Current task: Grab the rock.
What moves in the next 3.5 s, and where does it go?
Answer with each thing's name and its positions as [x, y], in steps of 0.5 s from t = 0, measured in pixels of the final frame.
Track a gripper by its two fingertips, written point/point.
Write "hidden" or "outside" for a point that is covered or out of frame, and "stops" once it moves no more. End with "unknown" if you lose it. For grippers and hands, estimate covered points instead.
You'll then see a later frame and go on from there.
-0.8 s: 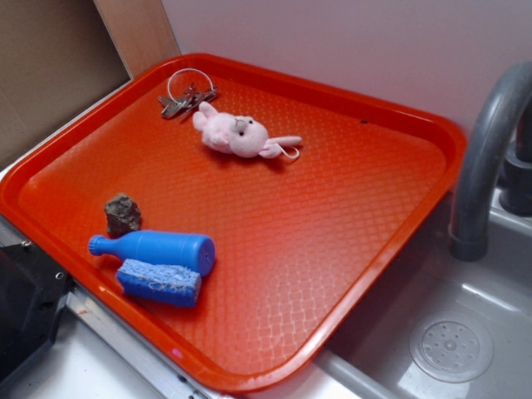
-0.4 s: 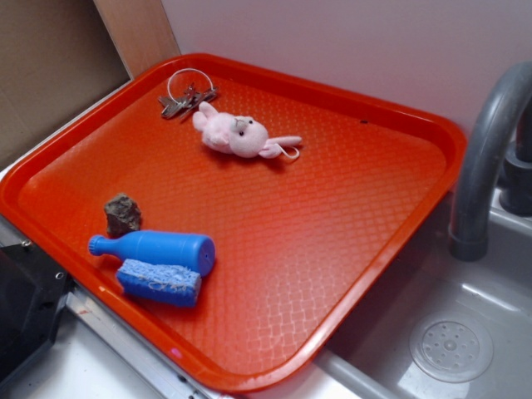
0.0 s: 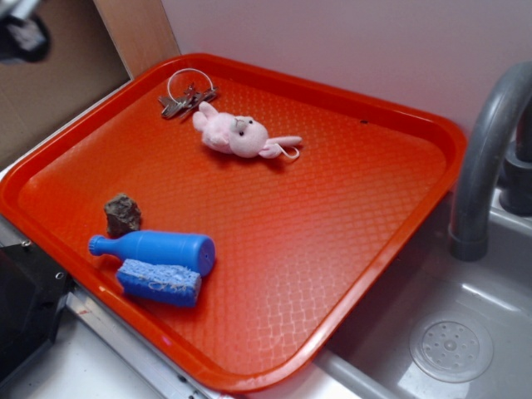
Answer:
brown rock: [123, 215] [123, 215] [123, 215] [123, 215] [122, 216] [123, 222] [128, 191] [134, 159]
robot's right gripper: outside/[48, 42] [46, 126]/[112, 123] [74, 144]/[137, 147] [97, 160]/[157, 167] [131, 184]/[182, 194] [130, 205]/[179, 217] [142, 203]/[170, 211] [138, 116]/[167, 123]

